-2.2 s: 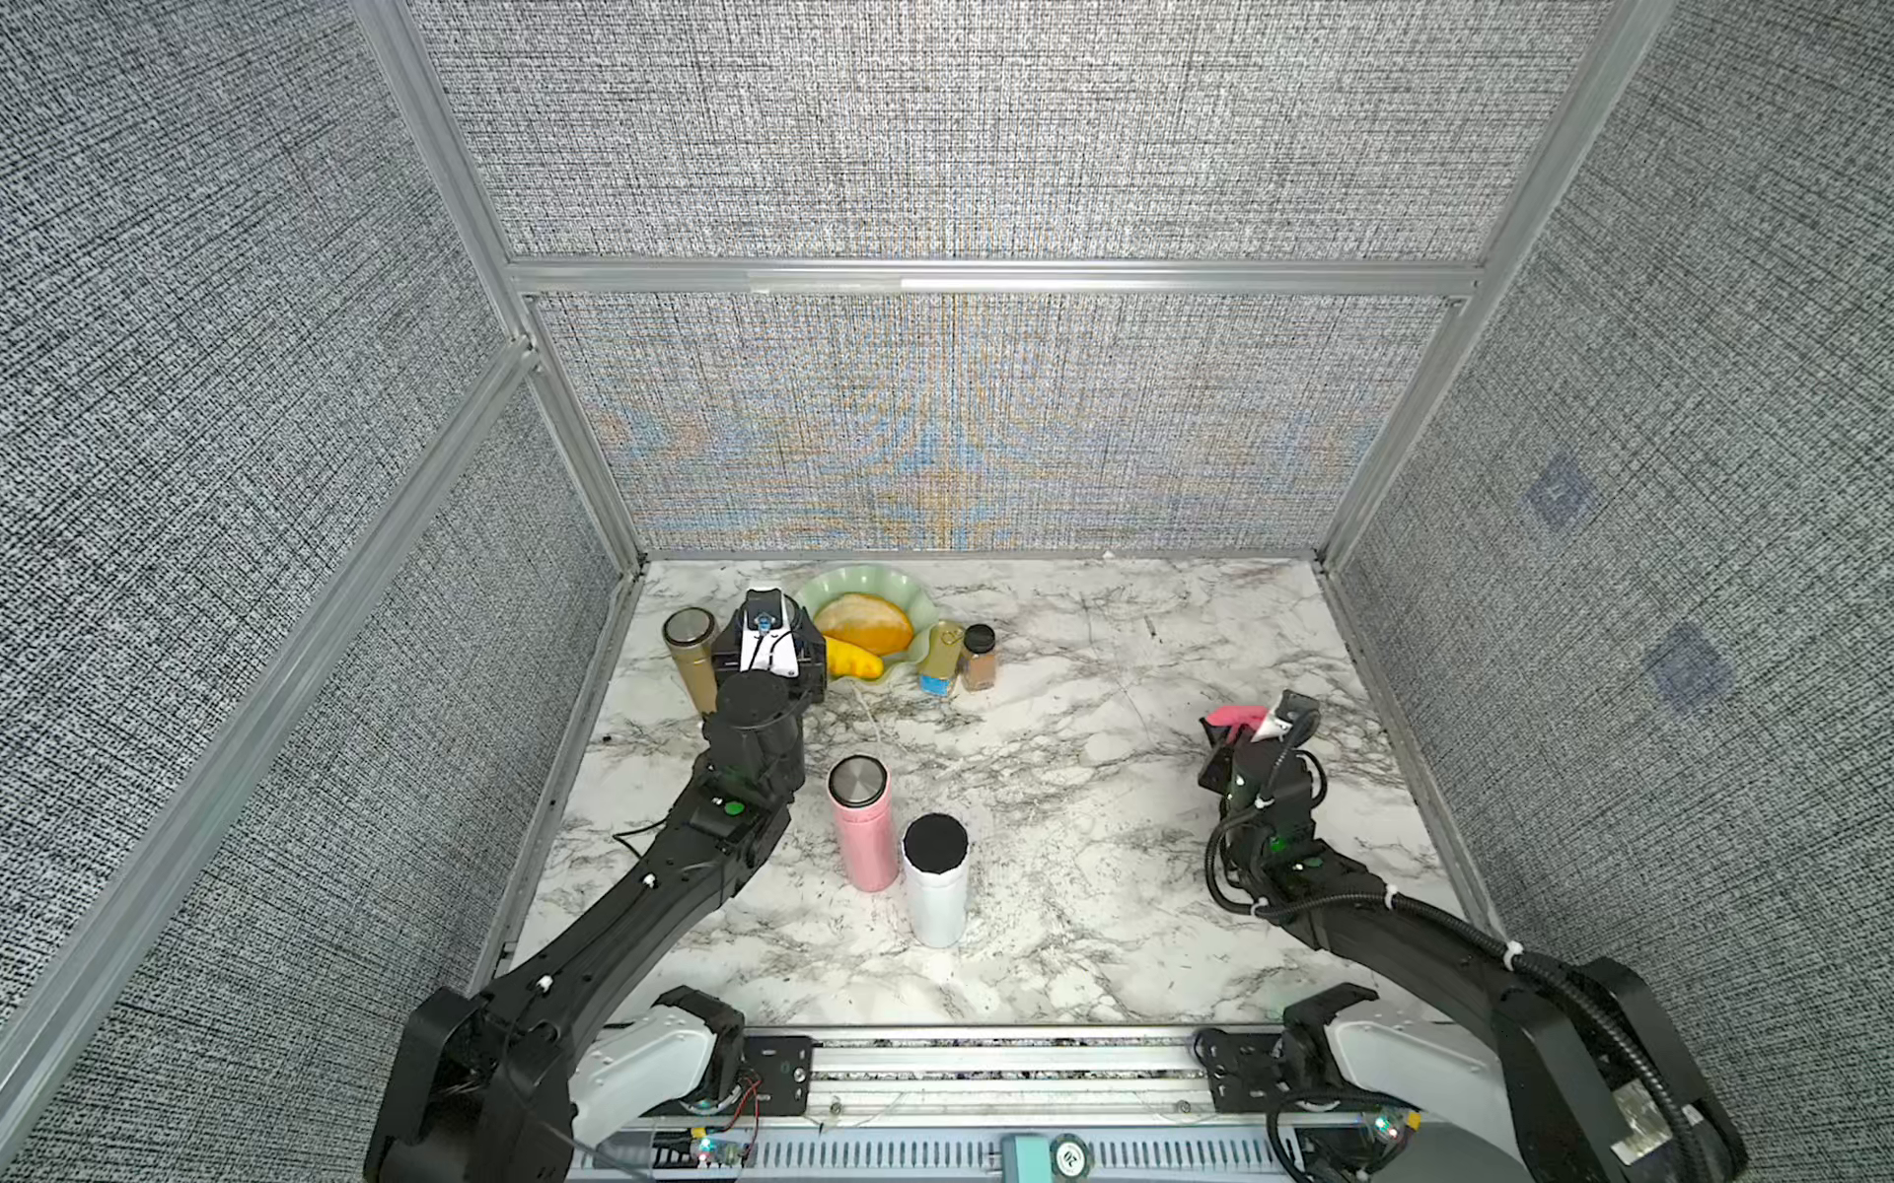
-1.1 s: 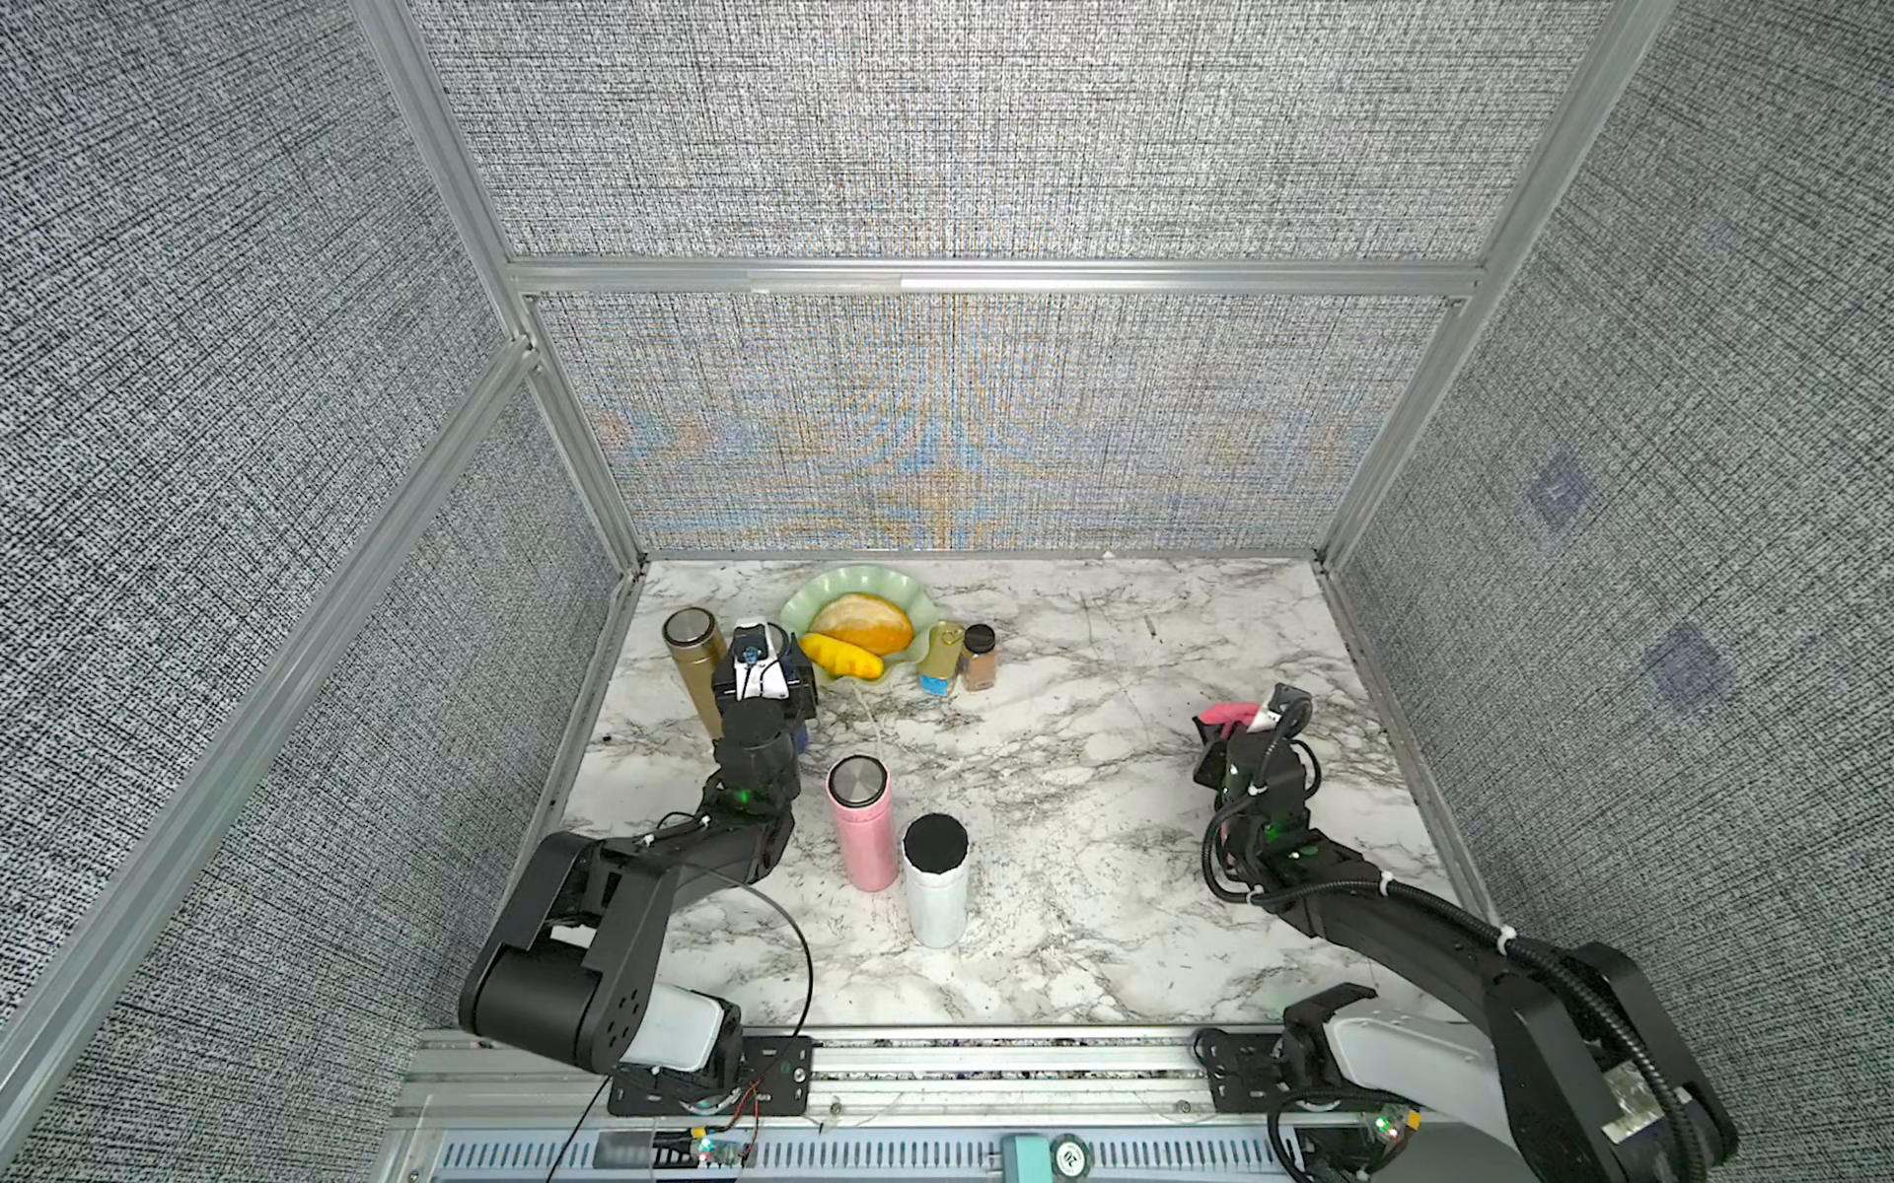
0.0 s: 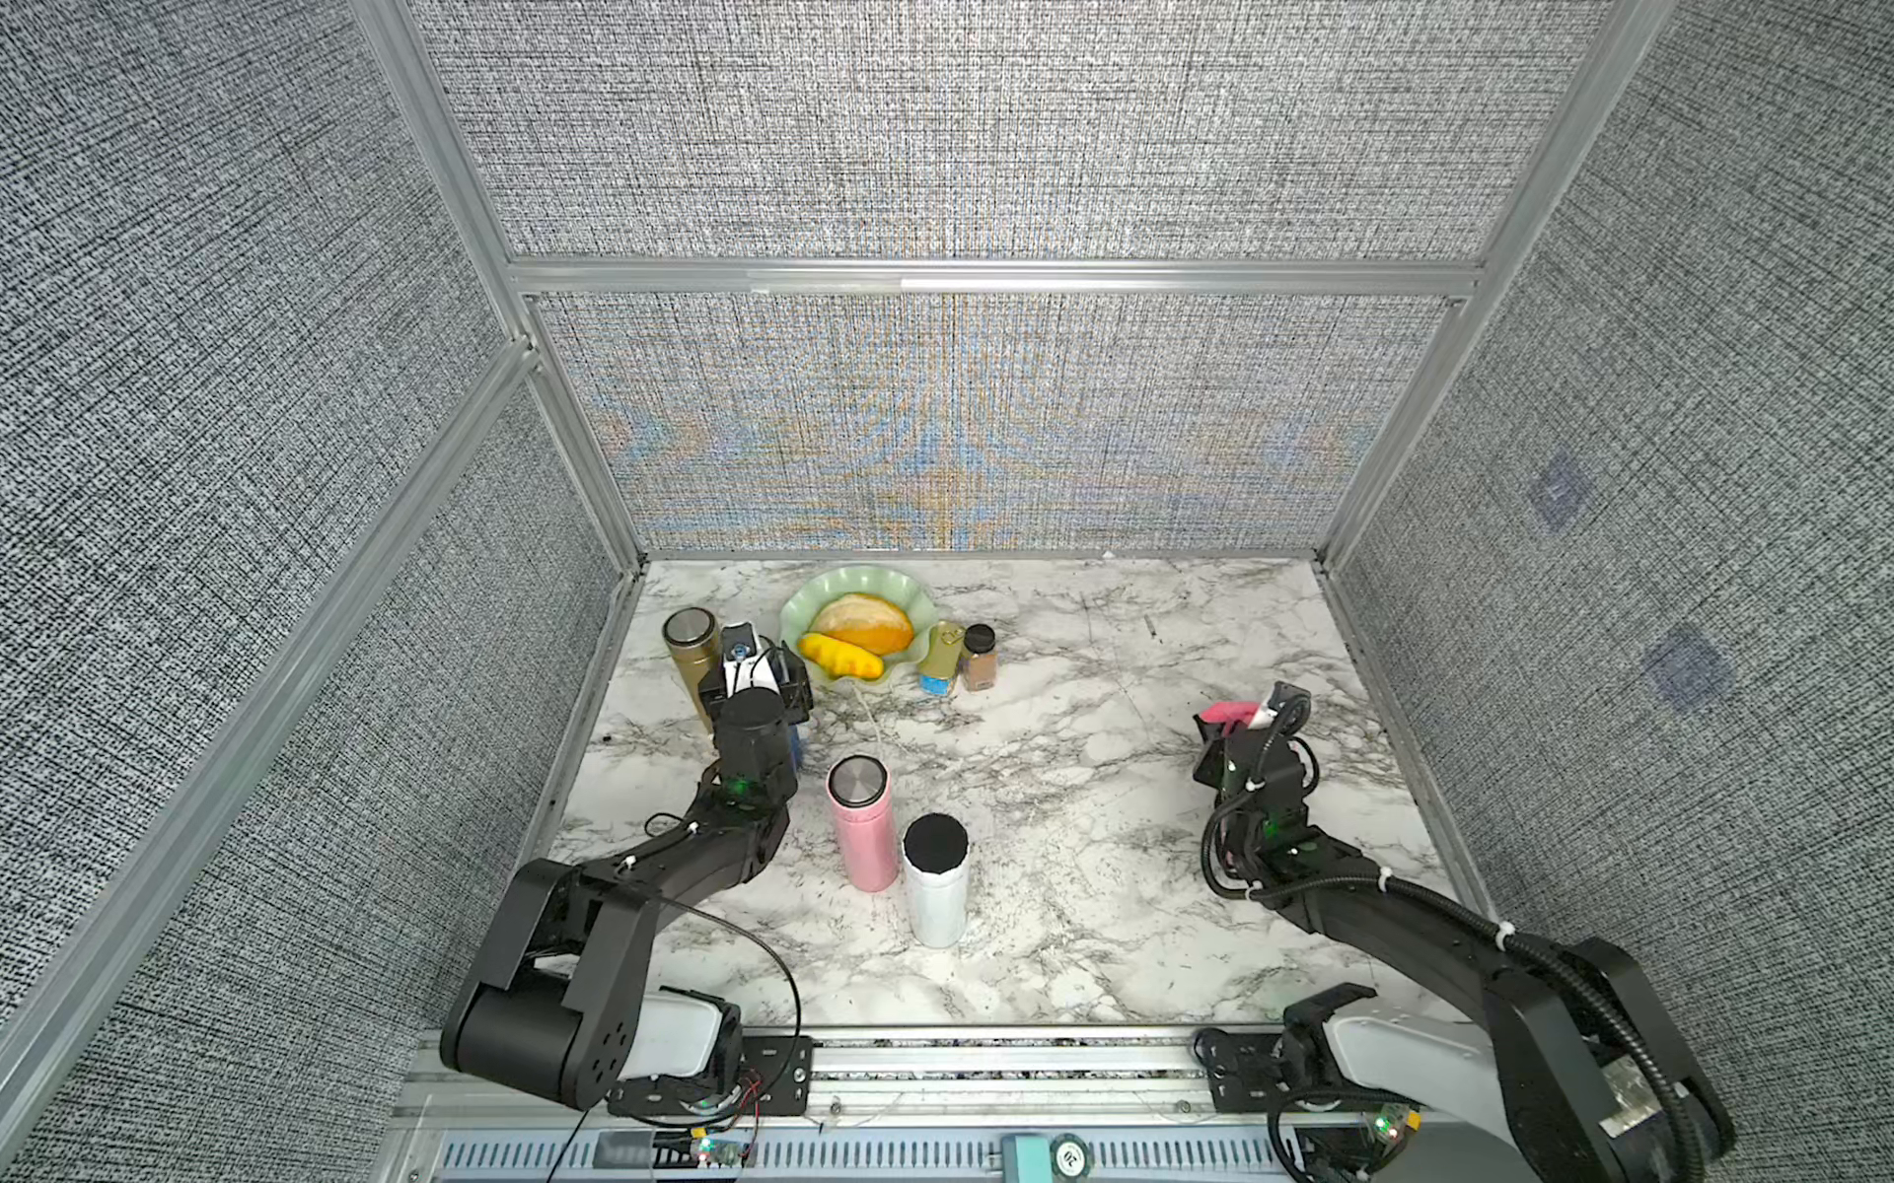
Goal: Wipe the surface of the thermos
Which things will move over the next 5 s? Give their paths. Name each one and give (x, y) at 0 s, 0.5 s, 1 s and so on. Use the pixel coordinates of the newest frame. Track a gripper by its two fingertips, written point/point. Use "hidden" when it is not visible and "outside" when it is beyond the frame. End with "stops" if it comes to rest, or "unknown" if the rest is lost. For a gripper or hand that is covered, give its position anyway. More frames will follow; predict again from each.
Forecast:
white thermos with black lid: (935, 878) (935, 878) (935, 878) (935, 878) (935, 878) (935, 878) (935, 878) (939, 875) (961, 838) (1003, 760) (1021, 728)
pink cloth: (1228, 725) (1228, 725) (1228, 725) (1228, 724) (1229, 722) (1231, 722) (1231, 722) (1231, 722) (1222, 723) (1199, 728) (1119, 766)
robot's left gripper: (721, 658)/(782, 645) (704, 645)/(784, 624) (676, 604)/(758, 571) (803, 654)/(881, 672) (912, 731)/(978, 765) (933, 781)/(1011, 808) (913, 807)/(993, 841) (920, 814)/(991, 844) (927, 807)/(983, 829) (995, 689)/(1058, 712) (1025, 644)/(1086, 674)
robot's right gripper: (1239, 723)/(1245, 725) (1239, 722)/(1245, 724) (1239, 722)/(1245, 724) (1237, 720)/(1243, 722) (1233, 716)/(1240, 719) (1233, 714)/(1239, 717) (1233, 715)/(1239, 717) (1233, 715)/(1239, 717) (1232, 714)/(1238, 716) (1193, 682)/(1198, 683) (1093, 737)/(1098, 735)

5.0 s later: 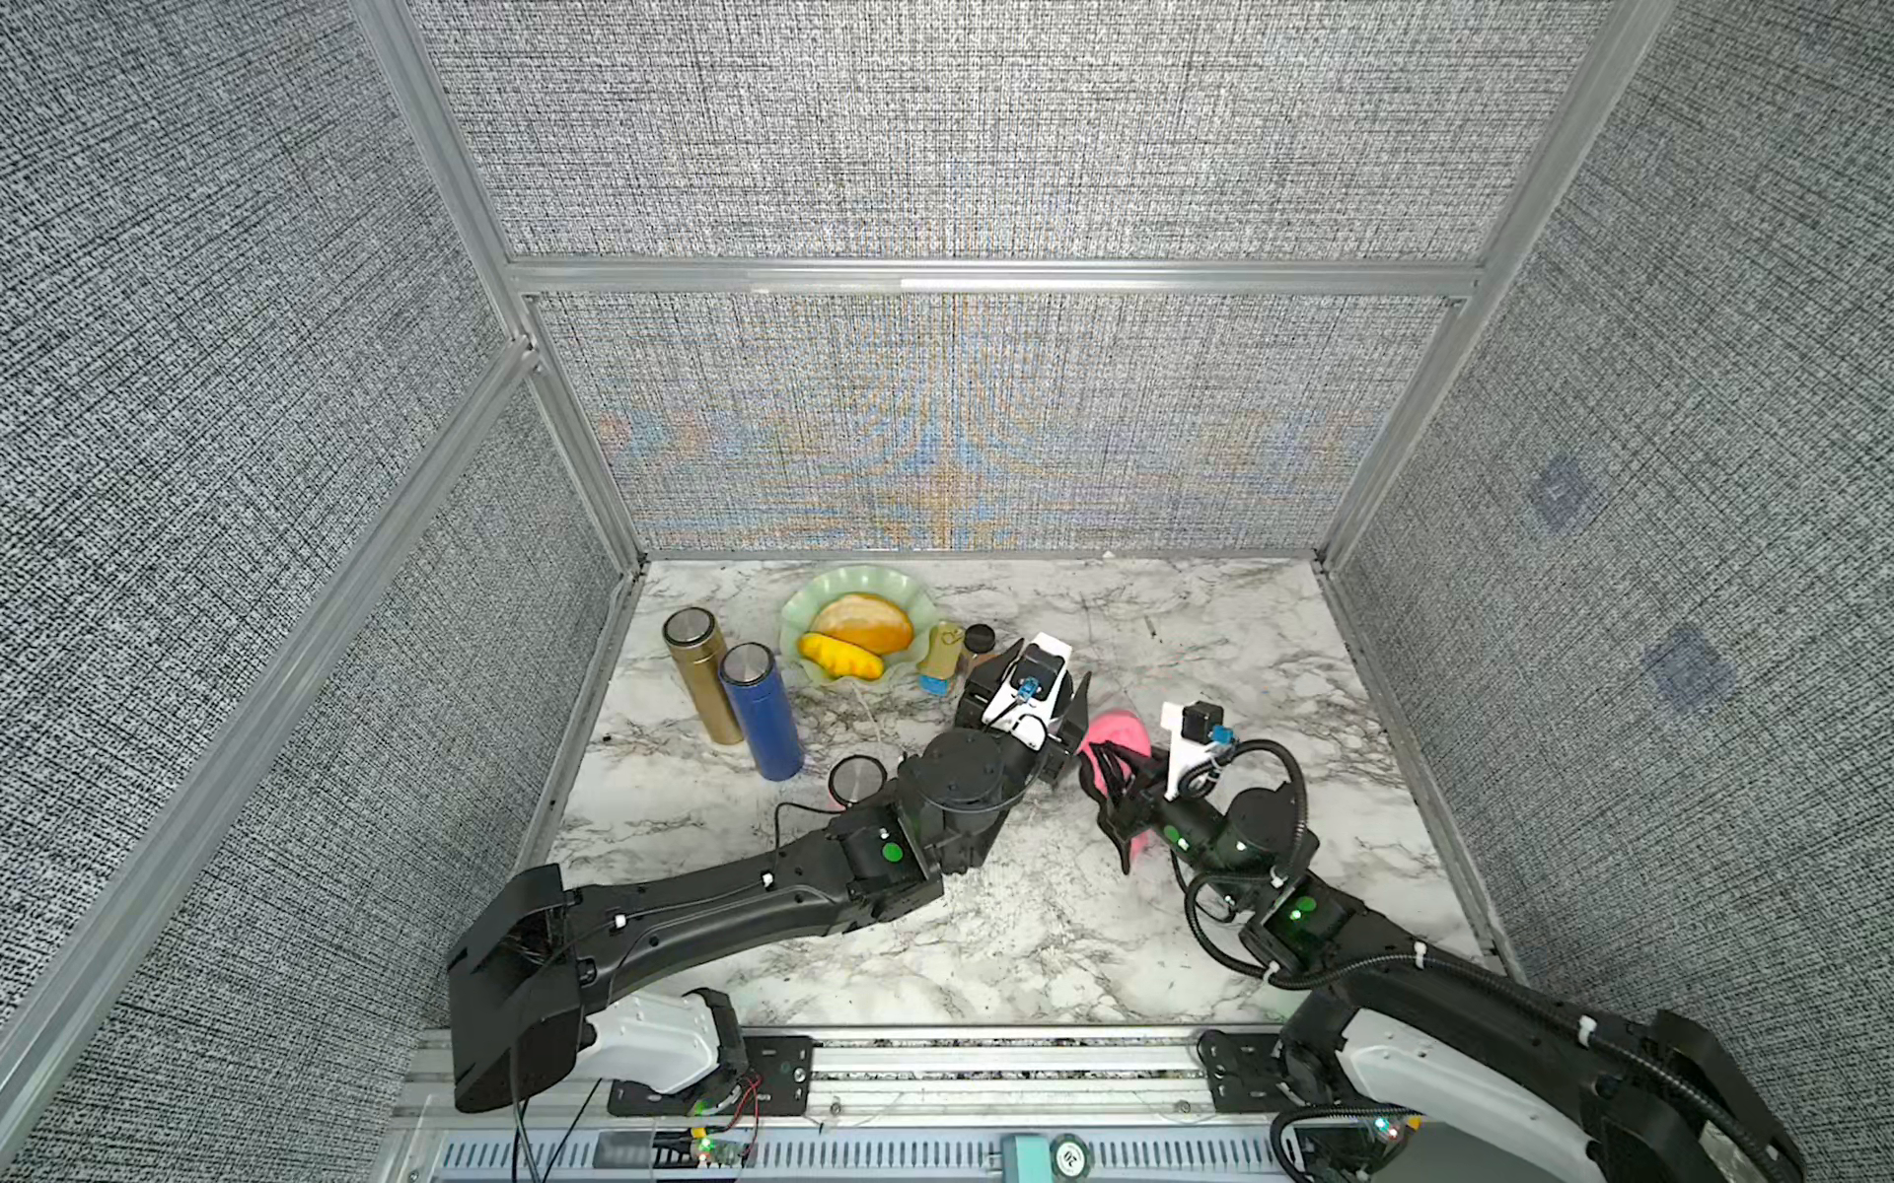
white thermos with black lid: (1021, 728) (1009, 730) (1006, 729) (1006, 726) (1008, 721) (1012, 721) (1017, 724) (1023, 734) (1027, 753) (1034, 769) (1043, 775)
pink cloth: (1119, 766) (1096, 766) (1090, 747) (1080, 754) (1081, 749) (1089, 743) (1099, 740) (1108, 754) (1108, 749) stops
robot's left gripper: (1025, 644)/(1086, 674) (1024, 658)/(1083, 699) (1014, 640)/(1075, 677) (1013, 631)/(1075, 669) (1024, 631)/(1085, 670) (1036, 640)/(1095, 680) (1043, 648)/(1100, 691) (1040, 656)/(1096, 700) (1044, 684)/(1095, 737) (1057, 701)/(1103, 762) (1068, 714)/(1109, 778)
robot's right gripper: (1093, 737)/(1098, 735) (1064, 775)/(1068, 773) (1060, 714)/(1065, 711) (1052, 709)/(1057, 706) (1046, 727)/(1051, 724) (1056, 737)/(1061, 734) (1063, 743)/(1068, 741) (1074, 746)/(1078, 744) (1082, 717)/(1086, 716) (1086, 694)/(1089, 692) (1088, 716)/(1091, 714)

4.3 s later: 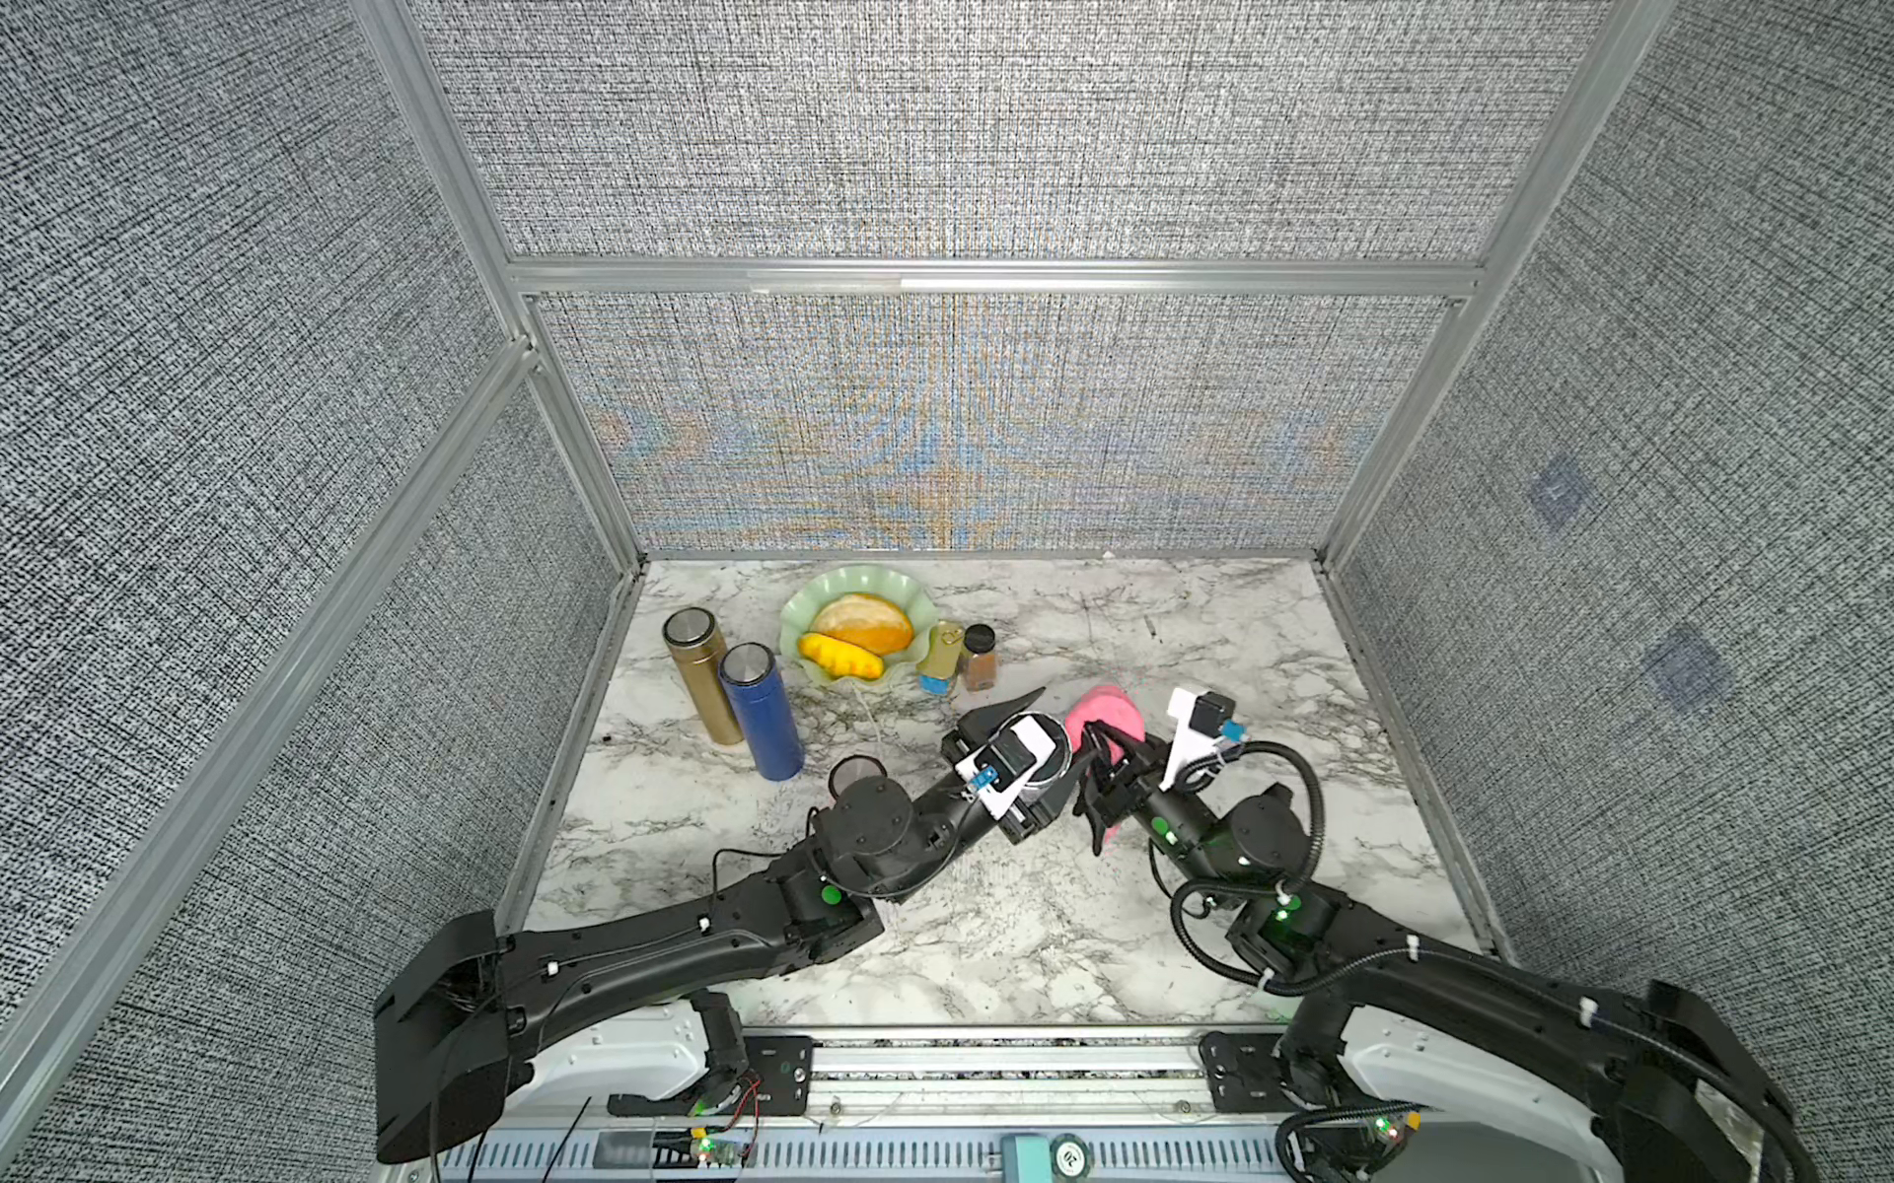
white thermos with black lid: (1030, 766) (1039, 773) (1049, 779) (1054, 781) (1058, 781) (1062, 793) (1068, 781) (1077, 793) (1077, 809) (1077, 825) (1077, 837)
robot's left gripper: (1047, 693)/(1095, 749) (1061, 722)/(1102, 785) (1076, 714)/(1116, 779) (1079, 718)/(1117, 784) (1085, 729)/(1121, 794) (1090, 732)/(1124, 797) (1097, 713)/(1134, 776) (1119, 737)/(1145, 806) (1120, 772)/(1135, 843) (1126, 810)/(1130, 884) (1134, 814)/(1135, 887)
robot's right gripper: (1080, 715)/(1084, 713) (1076, 746)/(1080, 744) (1083, 715)/(1085, 712) (1085, 713)/(1088, 711) (1077, 752)/(1080, 751) (1076, 758)/(1078, 757) (1089, 725)/(1092, 723) (1102, 731)/(1104, 728) (1080, 759)/(1083, 758) (1080, 787)/(1082, 785) (1074, 762)/(1076, 759)

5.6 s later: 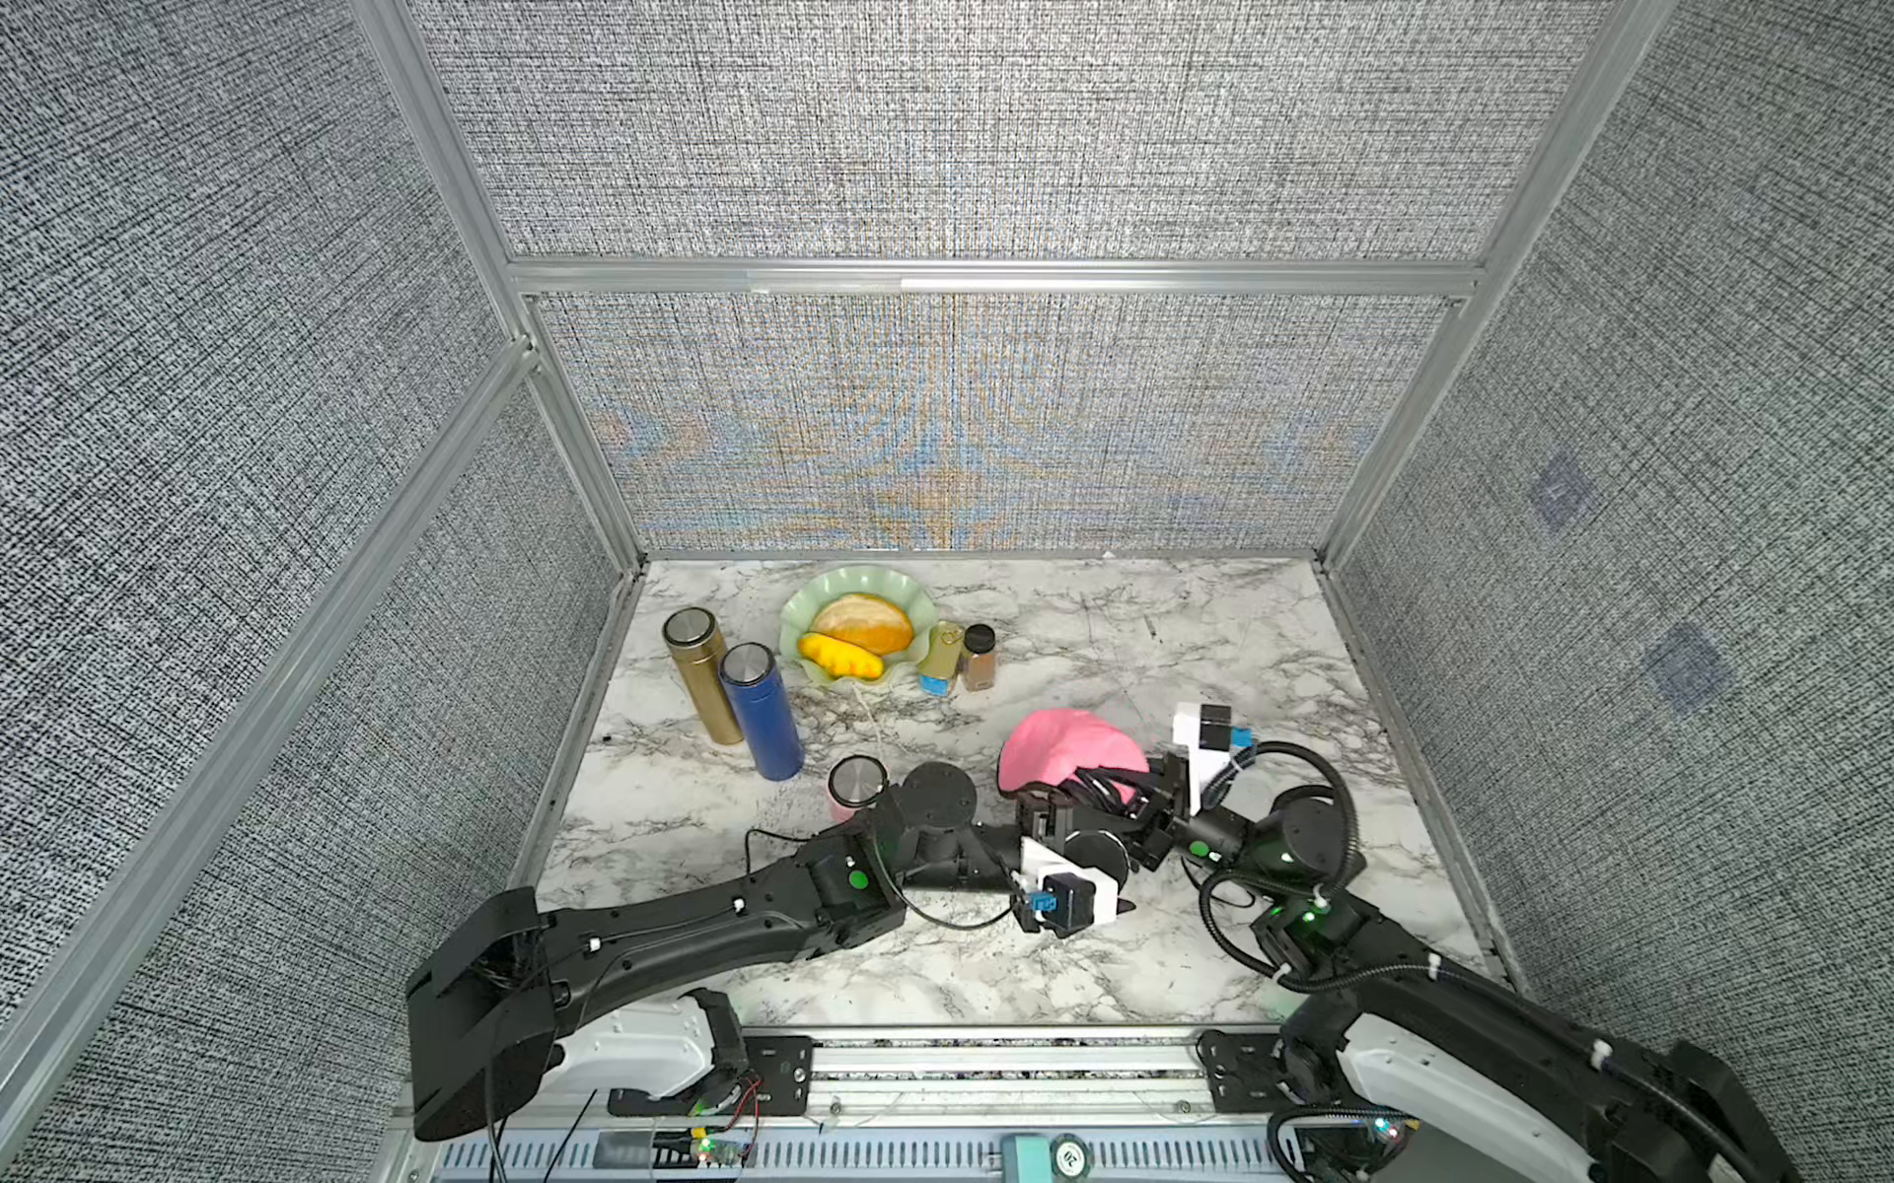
white thermos with black lid: (1080, 843) (1080, 852) (1077, 834) (1061, 754) (1040, 727) (1037, 716) (1037, 707) (1033, 698) hidden hidden hidden
pink cloth: (1071, 757) (1073, 774) (1087, 779) (1114, 740) (1105, 766) (1074, 787) (1077, 771) (1081, 754) stops
robot's left gripper: (1138, 827)/(1133, 899) (1142, 837)/(1134, 910) (1127, 834)/(1124, 909) (1080, 675)/(1126, 729) (1050, 653)/(1106, 693) (1041, 637)/(1101, 669) (1029, 637)/(1090, 654) (1019, 626)/(1083, 633) (987, 645)/(1048, 638) stops
robot's right gripper: (1074, 763)/(1076, 758) (1073, 748)/(1075, 743) (1068, 786)/(1070, 783) (1085, 767)/(1088, 764) (1074, 746)/(1077, 742) (1031, 765)/(1034, 761) (1036, 785)/(1040, 782) (1018, 768)/(1022, 764) (991, 743)/(995, 739) stops

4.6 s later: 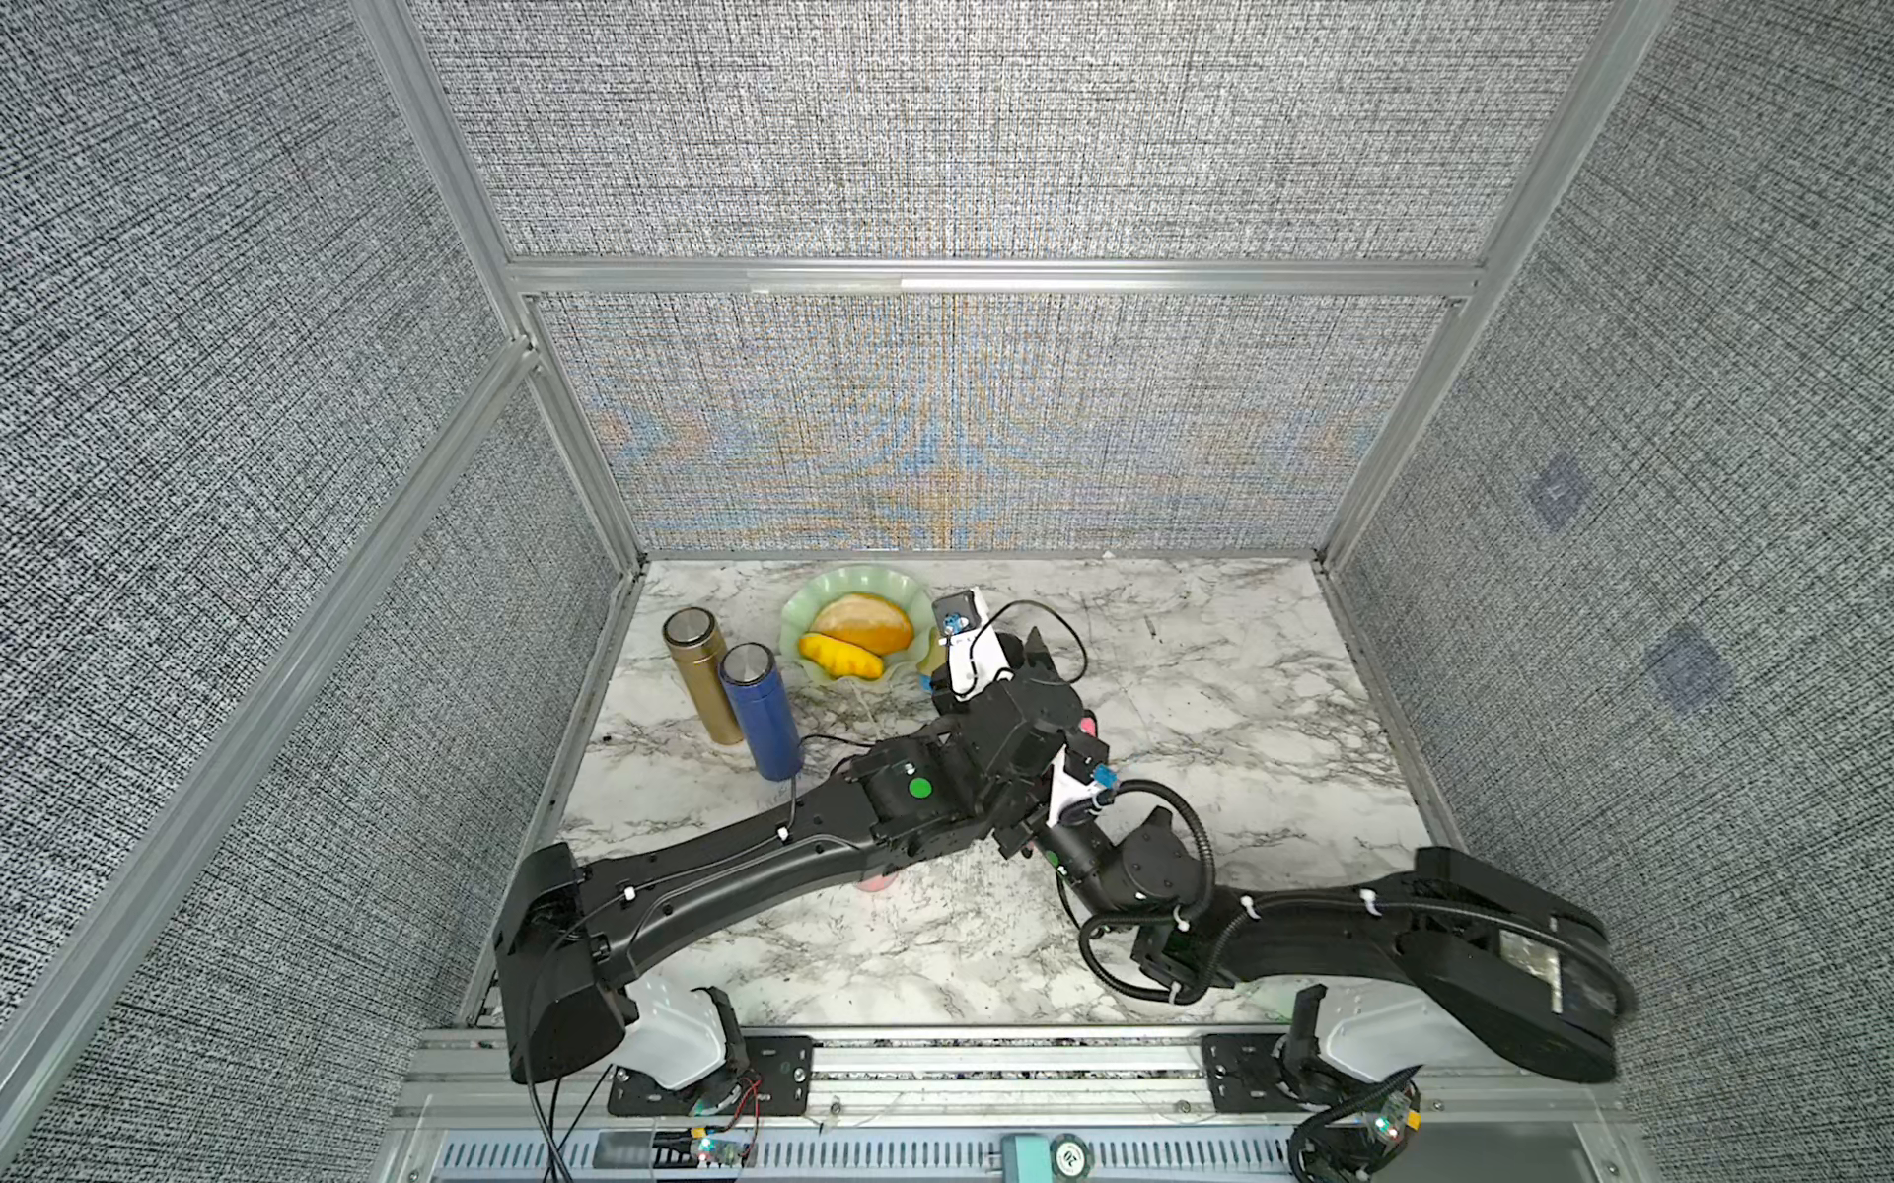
white thermos with black lid: hidden hidden hidden (1060, 707) (1046, 712) (1030, 737) (1035, 758) (1029, 779) stops
pink cloth: (1071, 748) (1073, 757) (1080, 769) (1090, 783) (1100, 765) (1092, 748) (1085, 760) (1104, 763) (1109, 752) (1077, 748) (1065, 744)
robot's left gripper: (977, 652)/(1037, 637) (983, 652)/(1042, 635) (987, 659)/(1045, 641) (975, 661)/(1033, 641) (966, 650)/(1029, 644) (1016, 675)/(1074, 705) (1033, 702)/(1084, 750) (1020, 710)/(1072, 758) (1026, 707)/(1075, 751) (1042, 723)/(1081, 772) (1031, 723)/(1073, 770)
robot's right gripper: (987, 738)/(993, 735) (995, 731)/(1001, 729) (1020, 749)/(1026, 748) (1005, 742)/(1012, 741) (1086, 726)/(1092, 726) (1070, 746)/(1076, 746) (1046, 774)/(1051, 773) (1119, 743)/(1124, 741) (1046, 763)/(1050, 758) (1045, 746)/(1050, 743) (1020, 764)/(1025, 761)

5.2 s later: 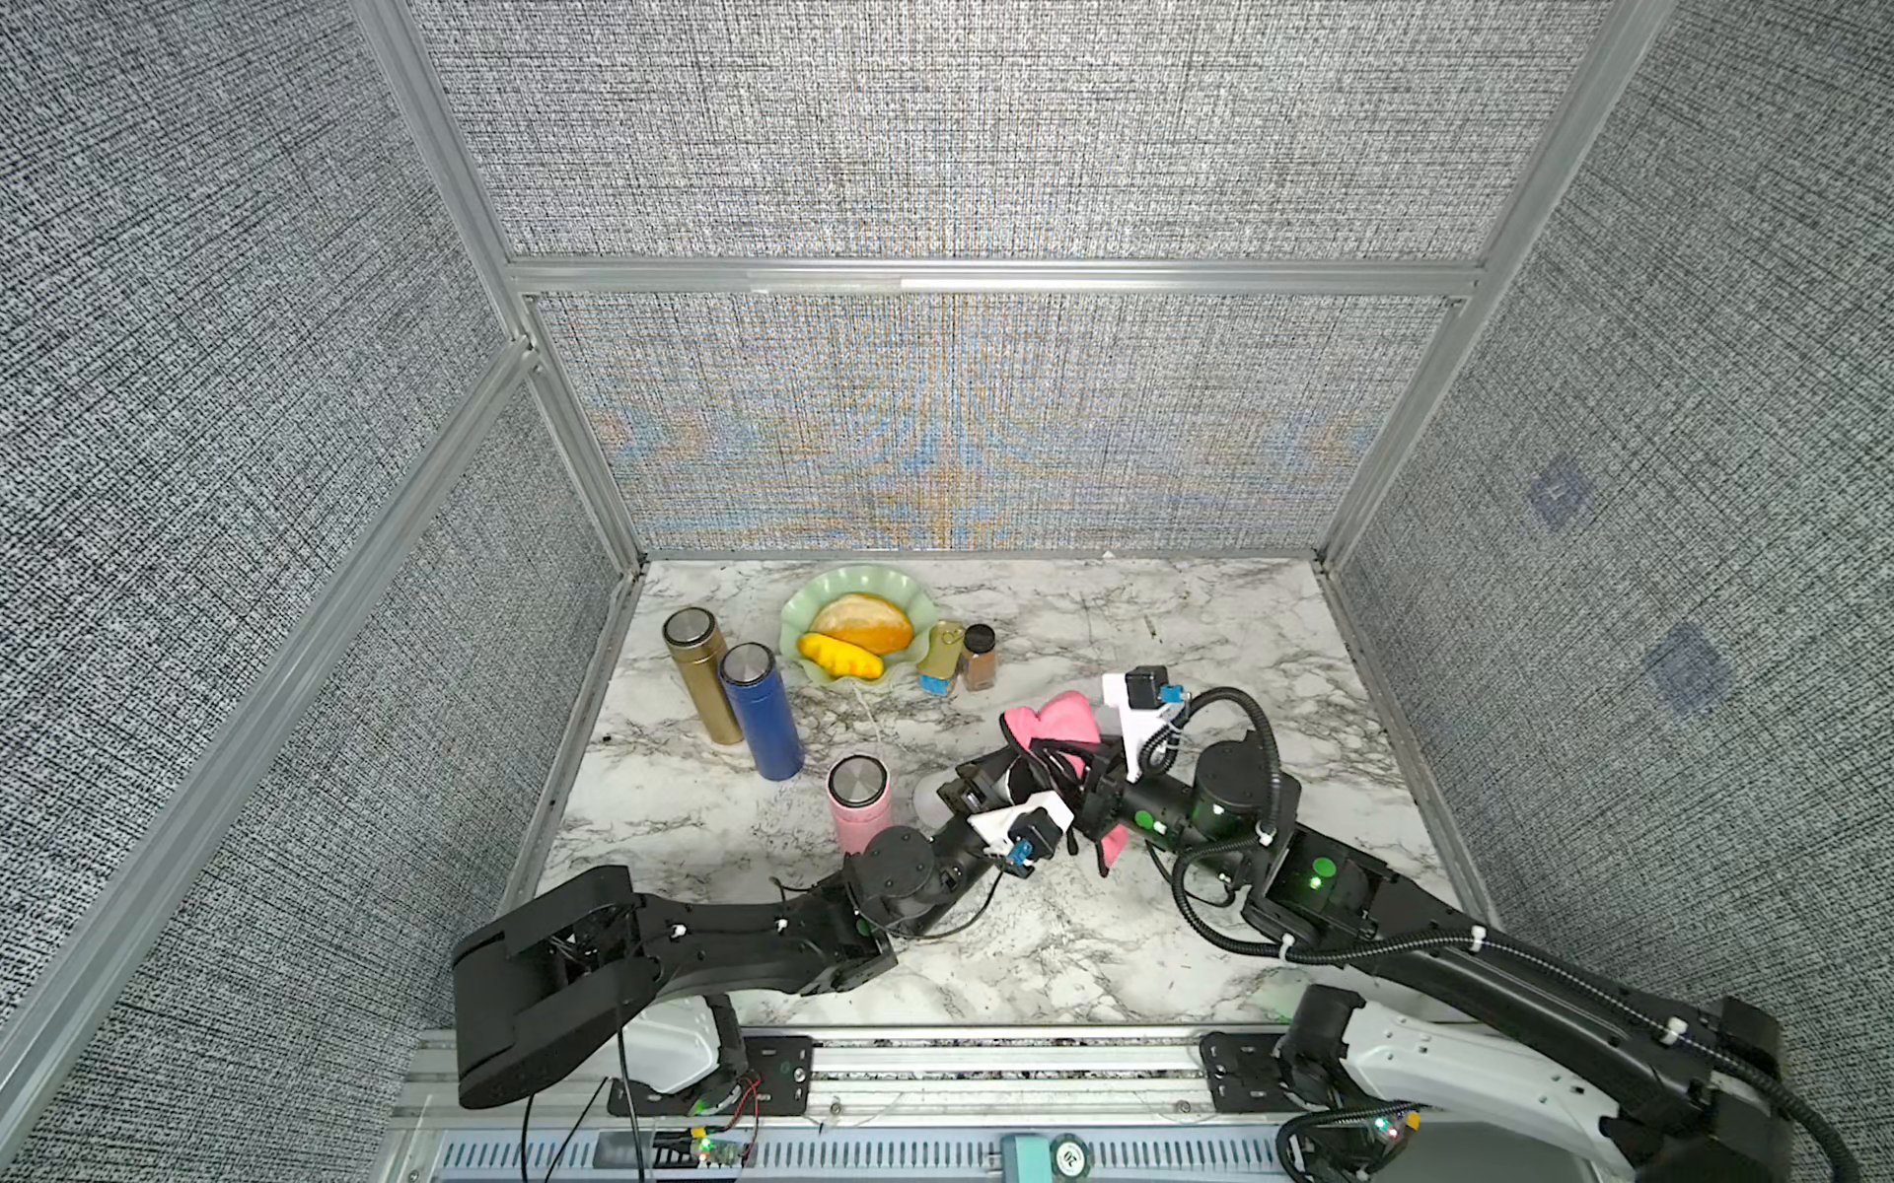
white thermos with black lid: (1018, 793) (1014, 789) (1011, 783) (1008, 779) (1006, 781) (1003, 747) (1003, 722) (1012, 734) (1011, 738) (1007, 733) (995, 724)
pink cloth: (1065, 748) (1063, 752) (1056, 747) (1050, 739) (1051, 742) (1064, 778) (1083, 810) (1090, 812) (1073, 819) stops
robot's left gripper: (1035, 739)/(1074, 788) (1028, 717)/(1070, 763) (1021, 727)/(1062, 774) (1020, 721)/(1062, 766) (1020, 720)/(1063, 765) (970, 687)/(1031, 729) (957, 630)/(1019, 662) (962, 641)/(1017, 674) (951, 638)/(1005, 670) stops
robot's right gripper: (1034, 742)/(1039, 739) (1031, 764)/(1036, 761) (1033, 753)/(1038, 750) (1044, 737)/(1049, 735) (1025, 758)/(1029, 754) (1101, 760)/(1106, 760) (1050, 792)/(1053, 790) (1033, 810)/(1036, 806) (1036, 803)/(1039, 799) (1049, 793)/(1053, 788) (1056, 792)/(1060, 788)

